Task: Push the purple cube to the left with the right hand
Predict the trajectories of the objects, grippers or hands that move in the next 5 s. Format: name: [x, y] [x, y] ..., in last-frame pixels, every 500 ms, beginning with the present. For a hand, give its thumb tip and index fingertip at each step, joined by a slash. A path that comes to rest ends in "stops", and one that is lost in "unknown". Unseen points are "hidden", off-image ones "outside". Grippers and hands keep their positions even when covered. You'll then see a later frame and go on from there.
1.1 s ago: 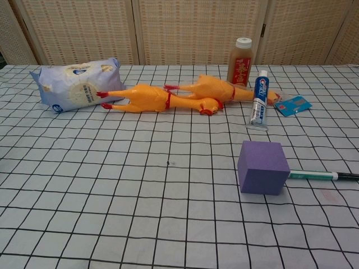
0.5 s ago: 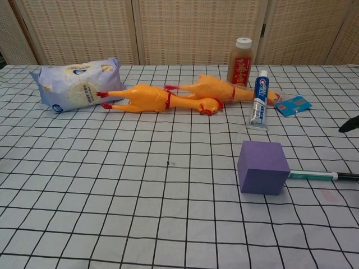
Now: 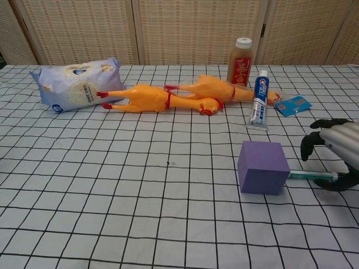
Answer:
purple cube: [263, 167] [263, 167] [263, 167] [263, 167] [263, 167] [233, 165] [190, 164] [151, 166] [120, 167] [89, 169] [60, 172]
green marker with black cap: [324, 175] [324, 175] [325, 178] [327, 172] [325, 166] [291, 165] [246, 162] [206, 164] [175, 165] [145, 165] [120, 167]
right robot hand: [314, 181]/[305, 160] [307, 182]/[302, 167] [308, 184]/[305, 173] [313, 178]/[311, 166] [310, 172]/[308, 161] [273, 172]/[270, 160] [229, 169]/[227, 158] [192, 172]/[190, 161] [161, 172]/[160, 161] [131, 172]/[131, 161] [107, 175]/[107, 163]

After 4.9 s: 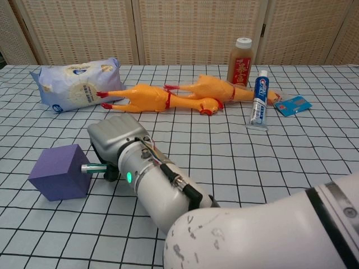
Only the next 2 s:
green marker with black cap: [118, 168] [129, 164] [246, 146] [290, 165] [308, 172]
right robot hand: [105, 175]/[105, 164] [114, 171]/[114, 160] [230, 153]/[228, 141] [283, 171]/[261, 136] outside

